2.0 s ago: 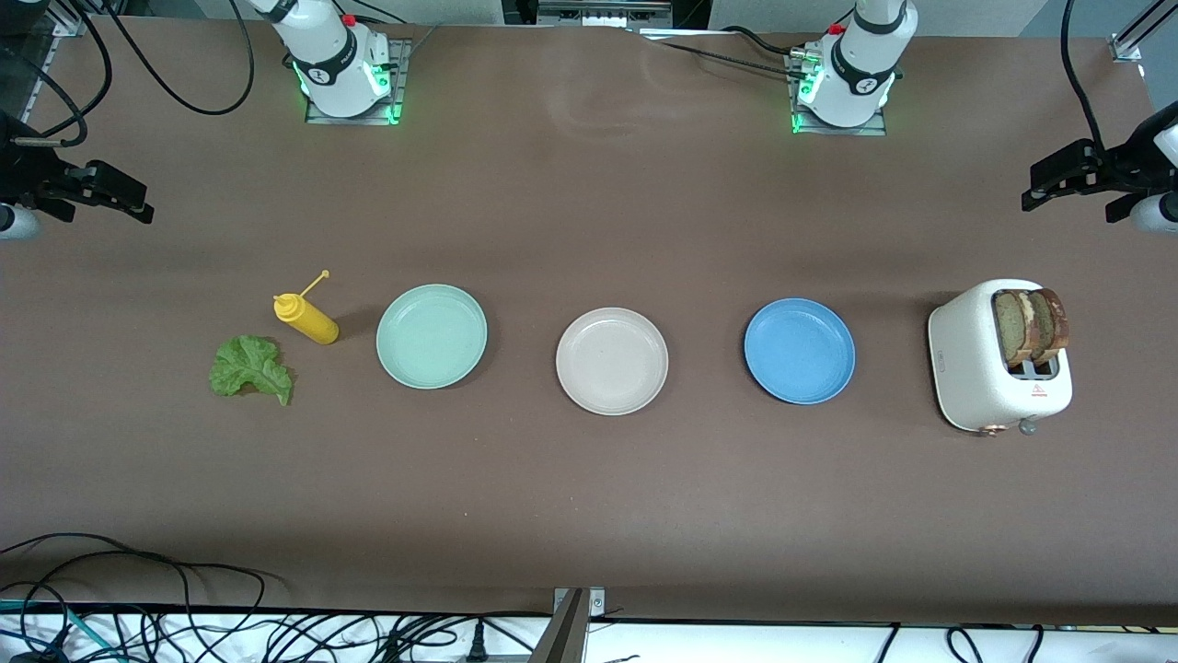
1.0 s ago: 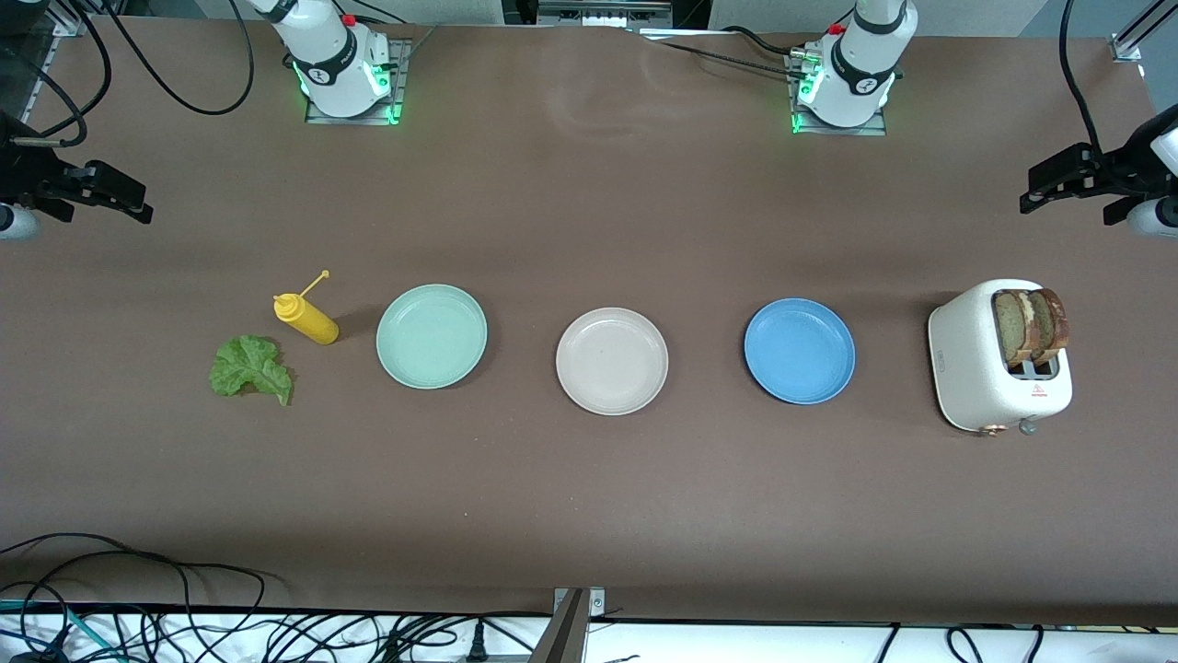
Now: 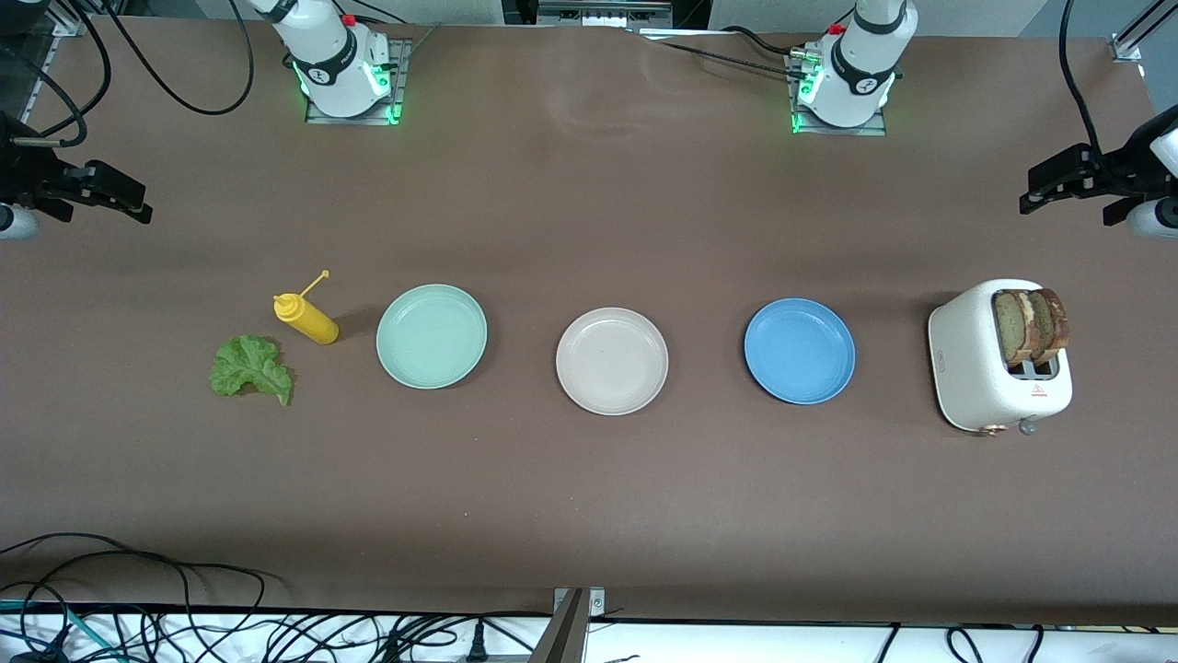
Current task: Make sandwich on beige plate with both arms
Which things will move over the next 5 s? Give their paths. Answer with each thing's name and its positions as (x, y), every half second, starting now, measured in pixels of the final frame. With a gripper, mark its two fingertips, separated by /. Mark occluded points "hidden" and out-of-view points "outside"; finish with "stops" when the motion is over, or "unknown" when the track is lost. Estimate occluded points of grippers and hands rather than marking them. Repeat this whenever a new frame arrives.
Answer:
robot's left gripper: (1025, 205)/(1102, 216) (1026, 212)/(1102, 222) (1027, 213)/(1103, 223) (1025, 222)/(1103, 233) (1025, 222)/(1103, 233) (1025, 222)/(1103, 233) (1025, 222)/(1103, 233) (1025, 222)/(1103, 233) (1028, 222)/(1106, 233) (1026, 223)/(1103, 233) (1028, 234)/(1103, 243)

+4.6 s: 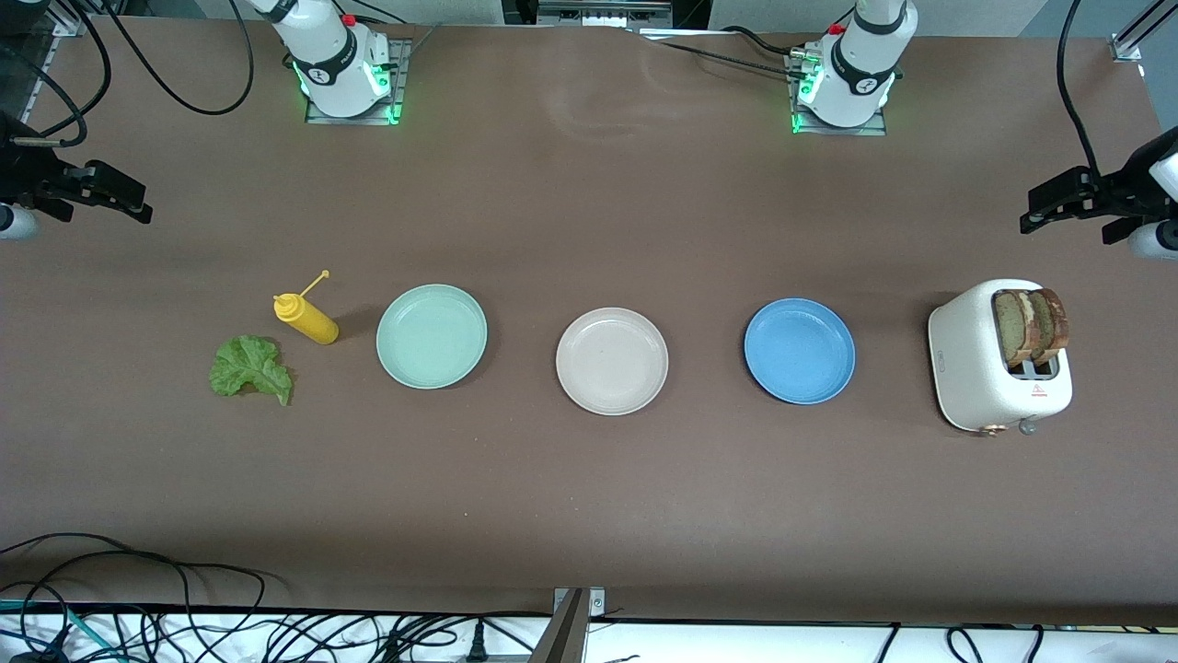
robot's left gripper: (1025, 225)/(1101, 235) (1030, 239)/(1105, 247) (1037, 252)/(1109, 257) (1040, 264)/(1111, 267) (1041, 277)/(1111, 279) (1037, 282)/(1104, 283) (1027, 295)/(1095, 295) (1019, 312)/(1082, 311) (1004, 330)/(1063, 329) (996, 333)/(1054, 332) (988, 333)/(1045, 333)

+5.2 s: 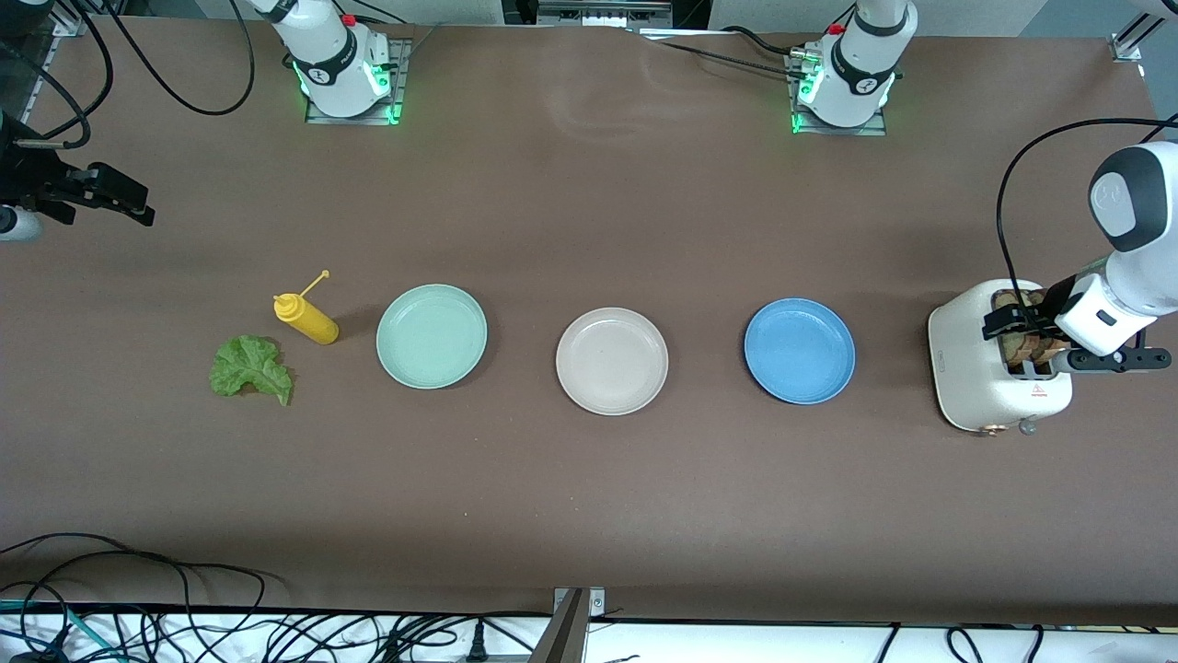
bread slice: (1005, 330) (1005, 330) (1009, 327) (1023, 317) (997, 310) (859, 302) (751, 318) (652, 334) (611, 341) (601, 341) (598, 345)
robot's left gripper: (987, 334)/(1039, 333) (998, 333)/(1019, 334) (1014, 332)/(1021, 333) (1045, 316)/(1052, 317) (1012, 309)/(1018, 311) (866, 305)/(871, 307) (755, 306)/(758, 307) (664, 337)/(668, 337) (620, 341)/(624, 342) (611, 343)/(615, 343) (605, 346)/(609, 347)

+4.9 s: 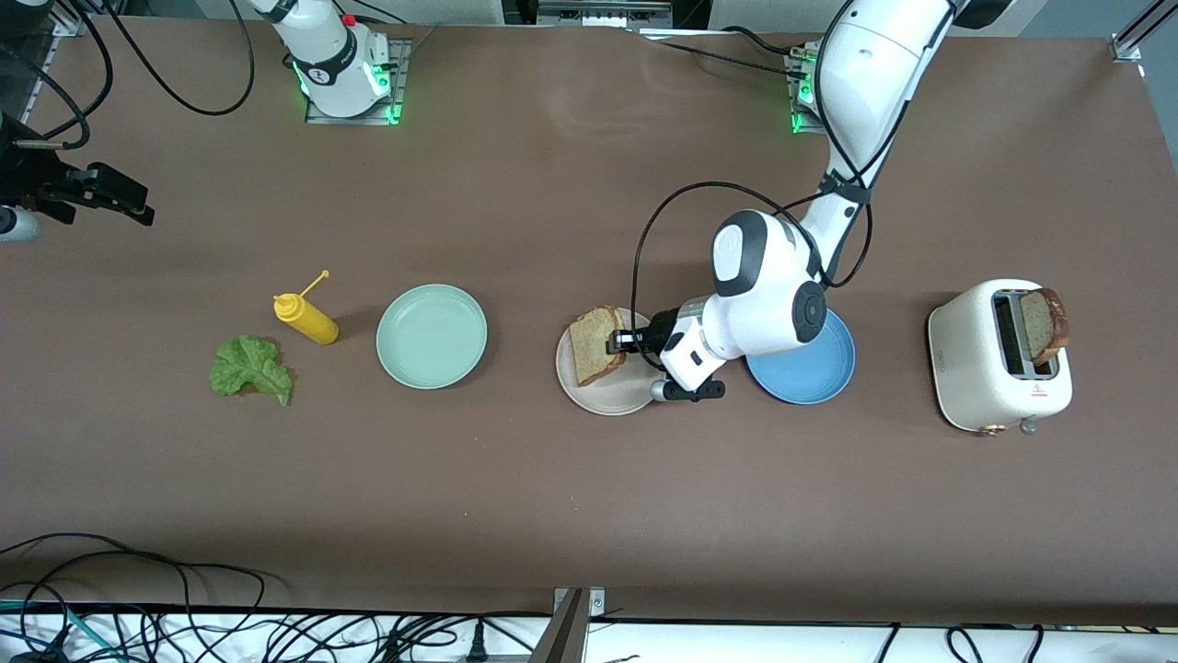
bread slice: (598, 344) (598, 348) (607, 357) (613, 359) stops
robot's left gripper: (606, 346)/(610, 346) (605, 349)/(613, 350) (597, 350)/(634, 351) (609, 355)/(652, 358) (625, 358)/(668, 362) (677, 359)/(725, 367) (735, 360)/(785, 367) (795, 357)/(846, 367) (874, 350)/(929, 360) (917, 331)/(979, 341) (952, 307)/(1022, 318)
robot's right gripper: (74, 217)/(147, 219) (74, 217)/(147, 219) (74, 217)/(147, 219) (74, 217)/(147, 219) (86, 230)/(157, 231) (133, 305)/(197, 306) (157, 367)/(215, 366) (211, 383)/(260, 379) (220, 385)/(259, 381) (236, 384)/(243, 383) (230, 387)/(235, 386)

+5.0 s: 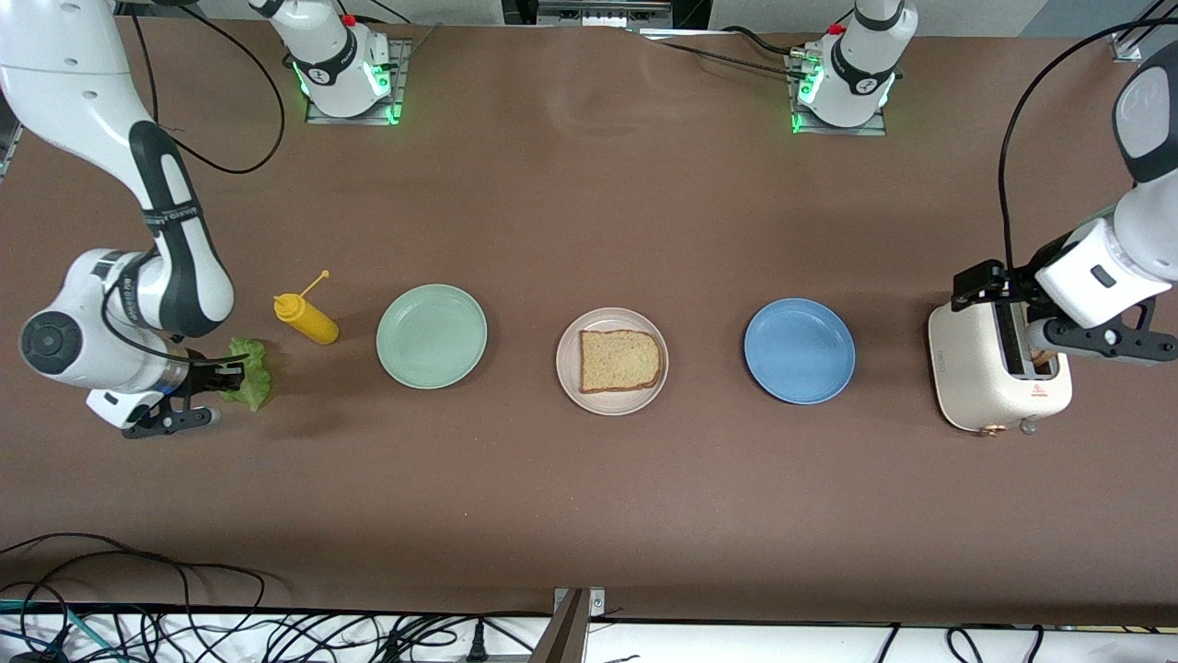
green lettuce leaf: (245, 372) (238, 354) (281, 328) (425, 331) (537, 349) (574, 352) (608, 355) (611, 362) stops
robot's left gripper: (955, 305)/(1024, 316) (989, 282)/(1063, 292) (996, 276)/(1071, 285) (993, 278)/(1067, 287) stops
robot's right gripper: (228, 386)/(233, 385) (208, 370)/(213, 369) (258, 347)/(263, 347) (400, 348)/(405, 349) (512, 359)/(516, 362) (588, 352)/(592, 355) (591, 350)/(606, 362) (574, 349)/(612, 379) (507, 347)/(550, 378) (373, 321)/(433, 336) (238, 304)/(304, 301)

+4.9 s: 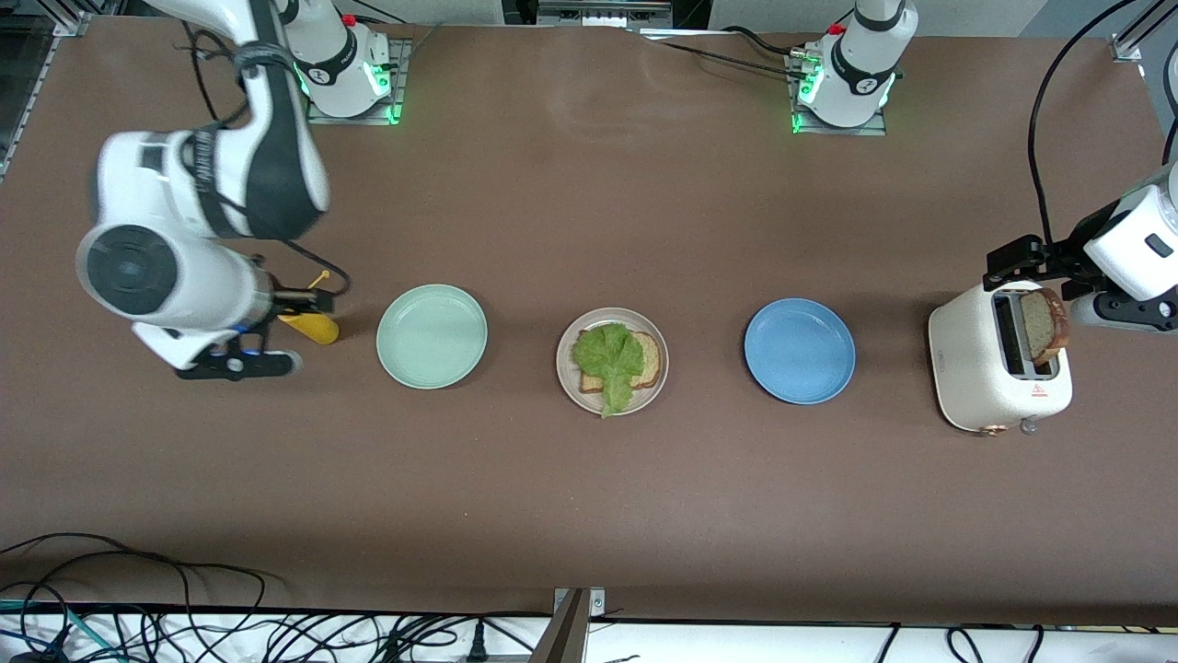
yellow mustard bottle: (306, 317) (306, 317) (306, 317) (306, 317) (306, 317) (306, 317) (306, 317) (306, 316) (308, 318) (310, 333) (334, 344)
robot's right gripper: (251, 308)/(317, 307) (161, 284)/(221, 268) (135, 282)/(178, 254) (172, 302)/(195, 260) (223, 339)/(236, 290) (270, 348)/(276, 299) (296, 341)/(296, 292) (308, 339)/(308, 293) (314, 325)/(314, 308) (307, 339)/(308, 331) (331, 346)/(332, 343)

